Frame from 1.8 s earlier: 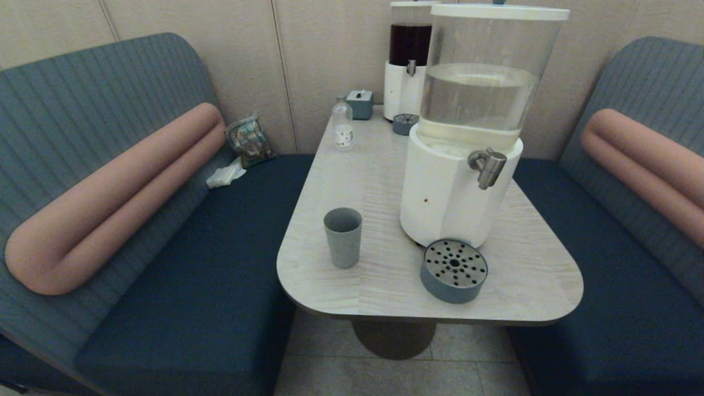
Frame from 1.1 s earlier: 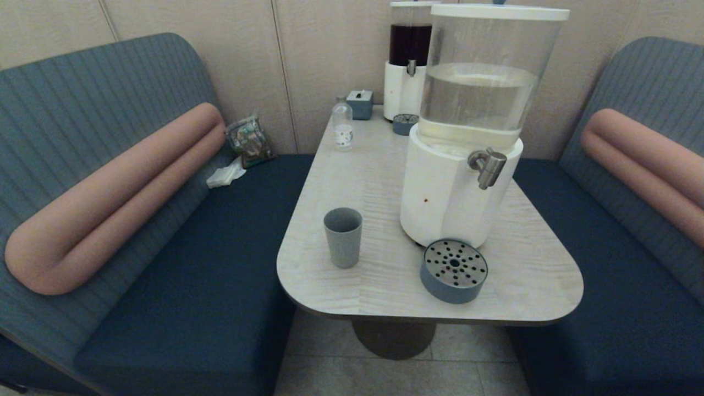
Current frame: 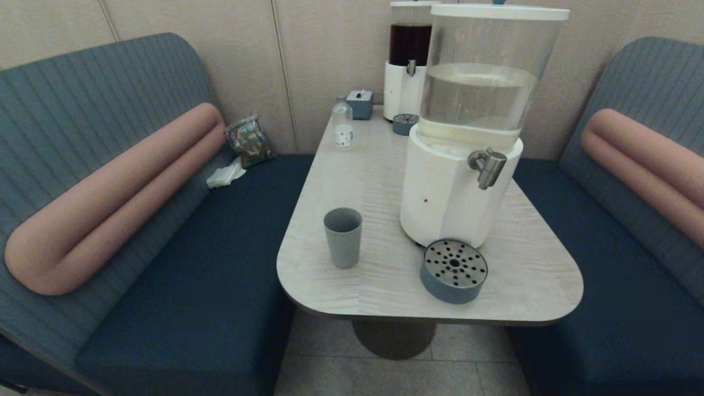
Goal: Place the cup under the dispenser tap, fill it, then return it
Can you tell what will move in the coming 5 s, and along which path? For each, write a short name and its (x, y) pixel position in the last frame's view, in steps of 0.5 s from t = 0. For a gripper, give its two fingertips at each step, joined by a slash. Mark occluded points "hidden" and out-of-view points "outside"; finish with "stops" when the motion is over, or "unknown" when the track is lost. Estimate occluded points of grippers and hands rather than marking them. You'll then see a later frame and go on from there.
robot's left gripper: outside outside (124, 225)/(125, 225) (229, 236)/(230, 236) (274, 261)/(274, 262) (285, 270)/(285, 270) (272, 267)/(295, 278) (269, 248)/(305, 263) (273, 245)/(313, 263) (278, 248)/(318, 266) (290, 249)/(329, 269)

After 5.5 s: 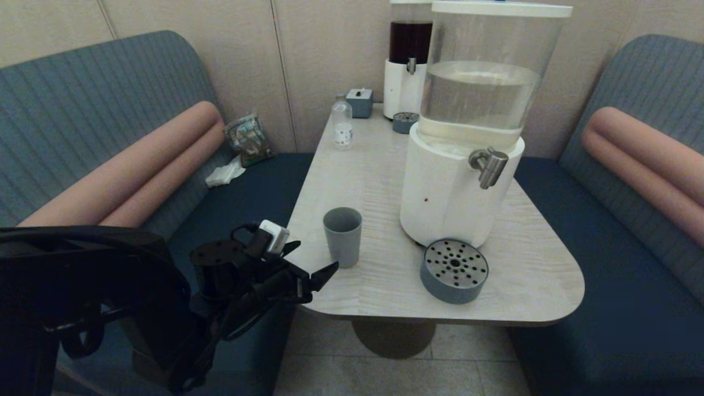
grey plastic cup: (343, 236) (343, 236) (341, 233) (341, 232) (341, 232) (340, 231) (337, 229) (333, 227) (342, 227) (368, 233) (394, 243)
robot's left gripper: (300, 243)/(338, 263) (305, 233)/(343, 253) (311, 224)/(348, 242) (319, 226)/(357, 245) (322, 219)/(361, 236) (325, 218)/(363, 235) (333, 218)/(356, 228) (330, 219)/(353, 229) (331, 213)/(357, 224) (361, 215)/(392, 230) (387, 230)/(421, 250)

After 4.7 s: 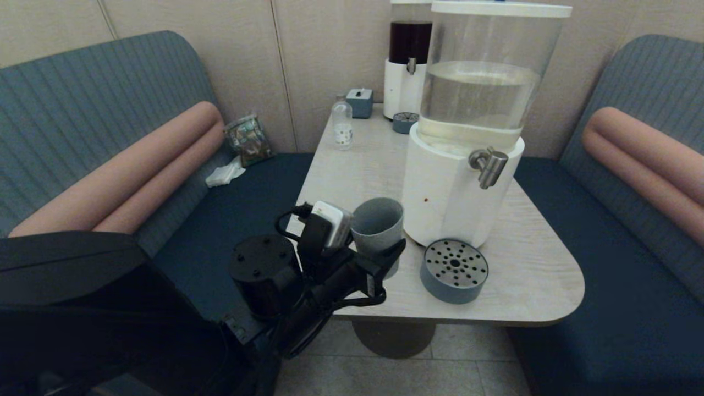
grey plastic cup: (377, 236) (402, 246) (423, 248) (444, 249) (456, 250) (464, 250) (464, 247) (462, 239) (461, 234) stops
robot's left gripper: (370, 222)/(402, 239) (395, 232)/(429, 252) (418, 228)/(452, 247) (438, 234)/(472, 253) (447, 235)/(481, 253) (454, 235)/(486, 253) (453, 231)/(484, 249) (454, 224)/(485, 241) (451, 220)/(482, 237) stops

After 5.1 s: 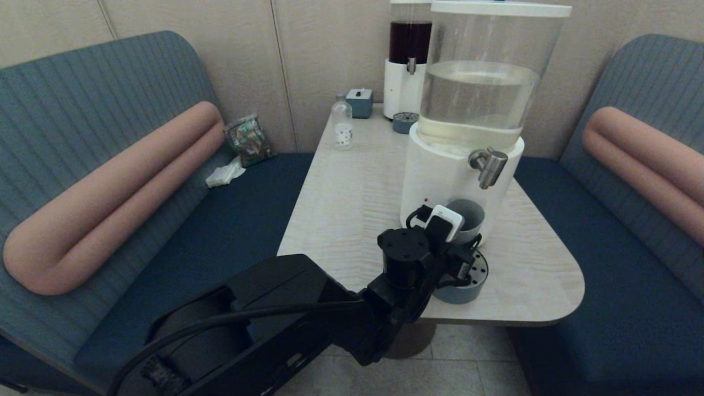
robot's left gripper: (448, 218)/(477, 233) (442, 212)/(481, 232) (436, 208)/(483, 233) (429, 204)/(482, 233) (407, 192)/(472, 224) (345, 171)/(400, 194) (247, 139)/(249, 140) (57, 153)/(59, 153) outside outside outside

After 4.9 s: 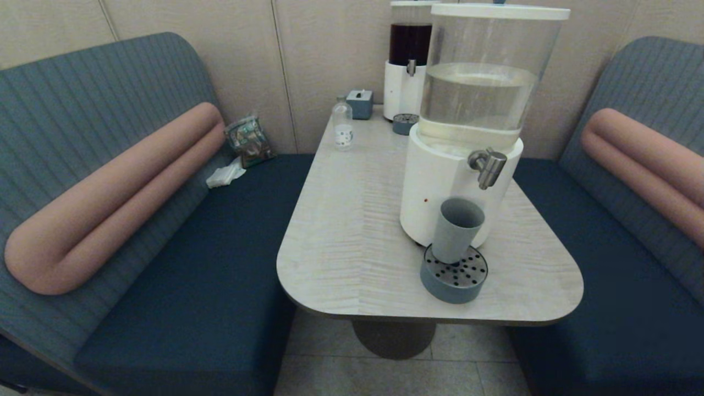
robot's right gripper: outside outside outside outside outside outside outside outside outside outside (666, 128)/(667, 129)

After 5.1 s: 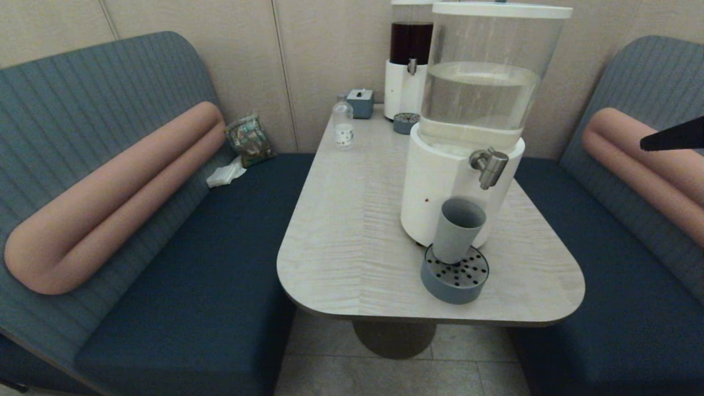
robot's right gripper: (640, 137)/(642, 137) (585, 142)/(587, 142) (549, 141)/(550, 141) (523, 134)/(525, 134) (511, 141)/(512, 141) (505, 143)/(506, 143) (499, 143)/(500, 143) (495, 143)/(495, 143) (494, 142)/(494, 142) stops

